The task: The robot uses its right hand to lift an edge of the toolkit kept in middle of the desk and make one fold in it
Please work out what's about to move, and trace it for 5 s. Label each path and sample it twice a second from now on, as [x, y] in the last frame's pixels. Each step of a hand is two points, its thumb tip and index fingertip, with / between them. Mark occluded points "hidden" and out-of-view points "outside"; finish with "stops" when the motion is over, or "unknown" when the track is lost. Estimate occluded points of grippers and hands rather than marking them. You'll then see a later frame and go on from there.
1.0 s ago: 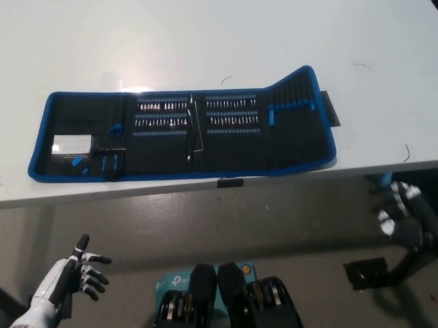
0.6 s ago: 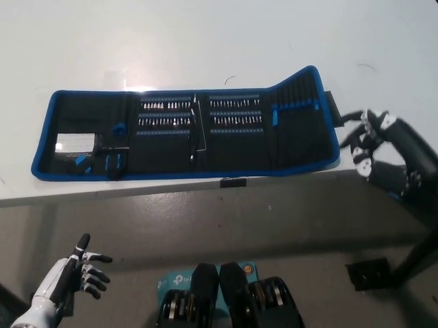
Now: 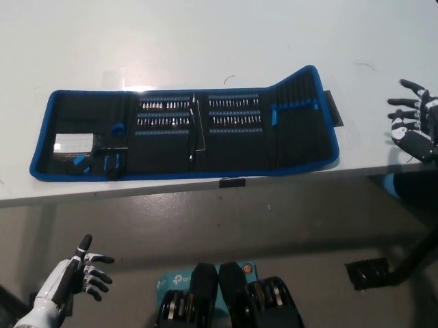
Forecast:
black toolkit case with blue trim: [188, 131] [187, 131] [188, 131] [180, 132] [169, 132] [162, 132] [154, 131] [128, 128] [118, 142] stops
left robot hand: [89, 236]/[114, 260] [90, 236]/[114, 260] [91, 236]/[116, 259] [91, 235]/[116, 259] [92, 234]/[117, 258] [93, 234]/[118, 258] [94, 234]/[119, 259] [95, 235]/[119, 260] [98, 236]/[122, 259] stops
right robot hand: [399, 111]/[401, 82] [363, 137]/[378, 112] [337, 134]/[346, 111] [305, 148]/[318, 110] [291, 148]/[301, 115] [283, 151]/[291, 122] [266, 143]/[268, 117] [216, 126]/[207, 104] [188, 177]/[183, 165] [190, 177]/[186, 166] [191, 177]/[189, 143]

